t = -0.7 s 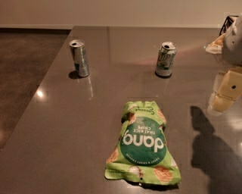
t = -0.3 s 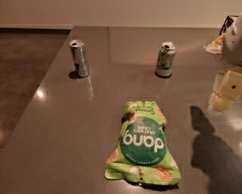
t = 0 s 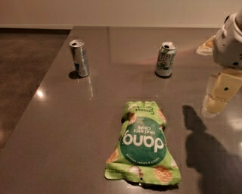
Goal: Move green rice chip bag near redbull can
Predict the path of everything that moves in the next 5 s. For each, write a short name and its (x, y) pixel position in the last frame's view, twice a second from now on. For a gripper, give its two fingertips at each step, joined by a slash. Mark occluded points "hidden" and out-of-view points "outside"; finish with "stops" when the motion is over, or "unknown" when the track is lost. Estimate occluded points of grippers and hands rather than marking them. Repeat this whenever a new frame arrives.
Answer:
green rice chip bag: (143, 144) (143, 144) (143, 144) (143, 144) (143, 144) (143, 144) (143, 143) (141, 139) (129, 129) (115, 113) (106, 101)
robot gripper: (208, 116)/(197, 52) (195, 124)/(178, 61) (183, 133)/(161, 72) (174, 143)/(148, 83) (164, 148)/(138, 89) (154, 146)/(133, 98) (148, 141)/(133, 102) (142, 129)/(133, 103) (131, 109)/(127, 95) (119, 88)/(119, 82) (110, 76)/(111, 71)

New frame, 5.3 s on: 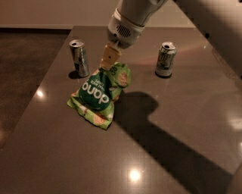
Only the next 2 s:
green rice chip bag: (101, 94) (94, 88) (91, 87) (90, 87) (89, 88)
robot gripper: (104, 70)/(105, 66) (96, 65)/(98, 61) (92, 64)/(95, 59) (89, 66)/(93, 59) (87, 67)/(92, 59)

